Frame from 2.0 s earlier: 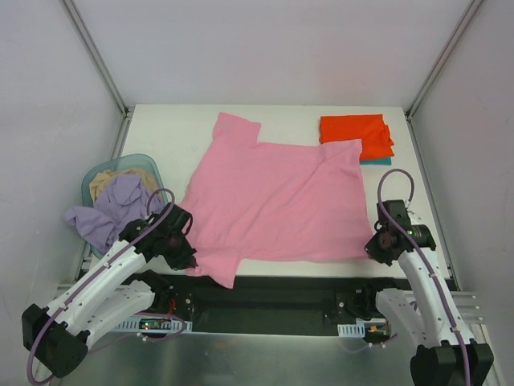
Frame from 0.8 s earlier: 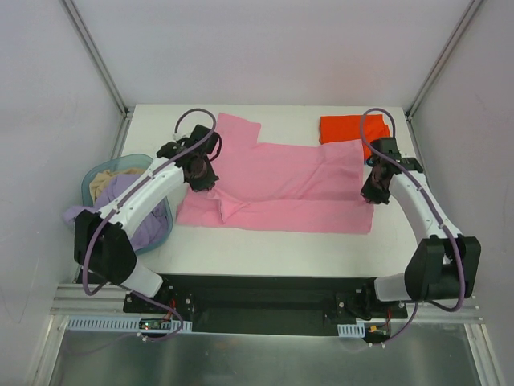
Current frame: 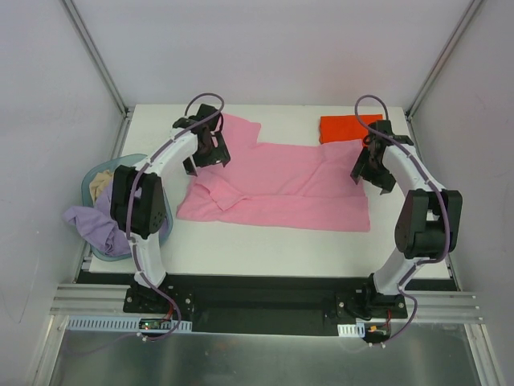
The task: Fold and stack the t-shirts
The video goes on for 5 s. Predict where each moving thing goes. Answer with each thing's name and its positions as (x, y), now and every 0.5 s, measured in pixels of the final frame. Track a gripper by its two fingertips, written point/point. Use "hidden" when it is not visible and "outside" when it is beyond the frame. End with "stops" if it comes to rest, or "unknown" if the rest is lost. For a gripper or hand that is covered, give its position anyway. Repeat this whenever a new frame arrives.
pink t-shirt: (273, 183) (273, 183) (272, 189) (273, 200) stops
robot's left gripper: (197, 174)/(223, 165) (196, 204)/(222, 194) (195, 222)/(220, 211) (197, 243)/(222, 229) (214, 226)/(233, 217) (220, 233)/(232, 228) (220, 236)/(227, 234) (223, 228)/(224, 228) (230, 206)/(231, 206) (241, 196)/(242, 196) (246, 193)/(247, 193)
robot's right gripper: (359, 183)/(381, 192) (328, 203)/(352, 212) (323, 211)/(346, 221) (327, 226)/(351, 236) (324, 215)/(349, 222) (326, 221)/(351, 228) (328, 221)/(353, 228) (330, 222)/(356, 228) (335, 222)/(361, 228) (337, 222)/(363, 228) (339, 221)/(366, 228)

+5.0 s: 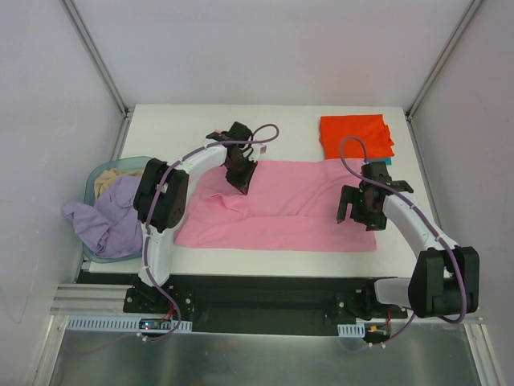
robot's left gripper: (246, 192)/(247, 192) (237, 184)/(259, 192) (215, 210)/(241, 213) (217, 169)/(240, 166) (211, 176)/(235, 173) (234, 190)/(258, 188) (237, 191)/(261, 189) (240, 188)/(263, 185) (218, 177)/(243, 170) (204, 212)/(229, 203) (203, 214)/(227, 205)
robot's right gripper: (339, 221)/(366, 228) (340, 221)/(367, 227) (334, 222)/(361, 229) (335, 222)/(361, 228) (331, 218)/(356, 224) (328, 218)/(354, 223) (333, 220)/(360, 224) (334, 220)/(361, 225) (315, 210)/(340, 212) (259, 185)/(265, 184) (243, 193)/(249, 192)

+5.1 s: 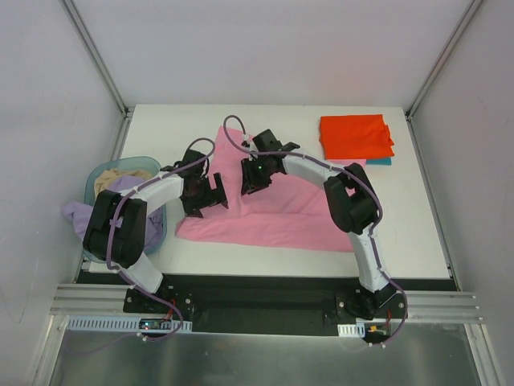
pink t-shirt: (276, 199) (276, 199) (276, 199) (275, 199) (275, 199) (274, 200) (273, 205) (269, 222) stops
robot's left gripper: (203, 215)/(227, 206) (203, 215)/(227, 206) (202, 215)/(227, 206) (199, 217)/(224, 208) (199, 217)/(224, 208) (206, 197)/(230, 187) (202, 215)/(226, 206) (194, 236)/(219, 224) (199, 171)/(225, 162) (196, 146)/(215, 136) (201, 154)/(211, 150)
robot's right gripper: (243, 193)/(248, 193) (245, 196)/(249, 195) (242, 196)/(242, 196) (248, 186)/(248, 186) (249, 191)/(266, 186) (281, 203)/(305, 199) (306, 236)/(331, 238) (311, 254)/(337, 257) (337, 196)/(365, 203) (347, 191)/(375, 199) (351, 194)/(379, 202)

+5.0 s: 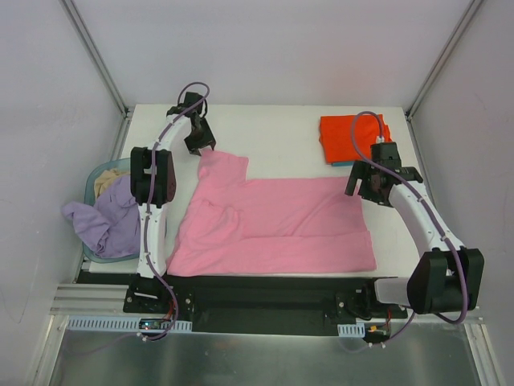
robot's left gripper: (201, 154)/(211, 149) (205, 154)/(206, 154) (195, 142)/(209, 138) (204, 151)/(207, 150) (208, 155)/(208, 154) (210, 153)/(210, 152) (211, 168)/(212, 168) (210, 169)/(210, 168) (208, 165)/(209, 165) (203, 183)/(203, 183) (195, 199)/(196, 199)
robot's right gripper: (351, 194)/(379, 202) (350, 197)/(378, 206) (350, 192)/(377, 201) (350, 194)/(377, 203) (348, 192)/(374, 201) (346, 173)/(370, 181) (347, 176)/(360, 180) (346, 176)/(357, 180) (347, 175)/(347, 175) (350, 186)/(350, 186) (358, 188)/(358, 188)

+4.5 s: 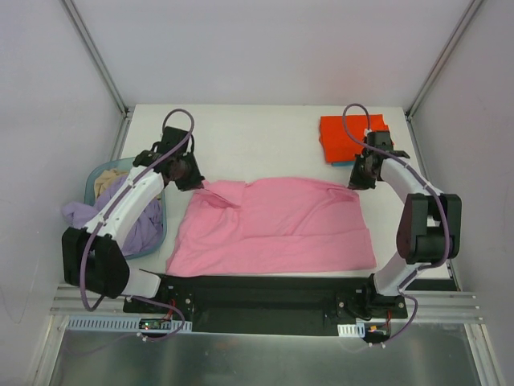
pink t-shirt: (271, 228) (272, 232) (272, 236) stops
robot's left gripper: (202, 185)/(203, 185) (195, 200)/(195, 199) (186, 218)/(187, 217) (184, 246)/(185, 245) (184, 258)/(185, 258) (197, 217)/(197, 217) (206, 188)/(207, 187) (207, 194)/(207, 194) (208, 194)/(209, 194) (205, 196)/(206, 195) (199, 218)/(200, 217)
robot's right gripper: (350, 187)/(350, 187) (359, 188)/(359, 188) (364, 194)/(364, 194) (365, 197)/(366, 197) (360, 214)/(375, 219) (305, 214)/(324, 212) (240, 241)/(253, 230) (214, 245)/(221, 234) (214, 236)/(219, 227) (219, 228)/(220, 226) (232, 240)/(233, 239)

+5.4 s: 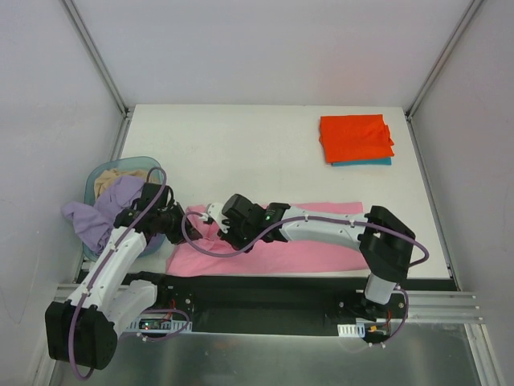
robot's left gripper: (201, 235)/(201, 235) (193, 270)/(211, 257) (195, 234)/(220, 221) (187, 217)/(210, 212) (190, 216)/(197, 216) (175, 211)/(178, 211) (177, 208)/(185, 206) (181, 207)/(186, 206) (177, 203)/(178, 203) (178, 195)/(180, 194) (186, 176)/(213, 164)
robot's right gripper: (235, 249)/(236, 246) (247, 270)/(257, 251) (263, 232)/(284, 215) (288, 225)/(313, 217) (302, 226)/(328, 222) (309, 229)/(335, 225) (309, 226)/(334, 223) (308, 225)/(334, 222) (315, 226)/(341, 225) (317, 224)/(343, 225) (331, 208)/(358, 213)

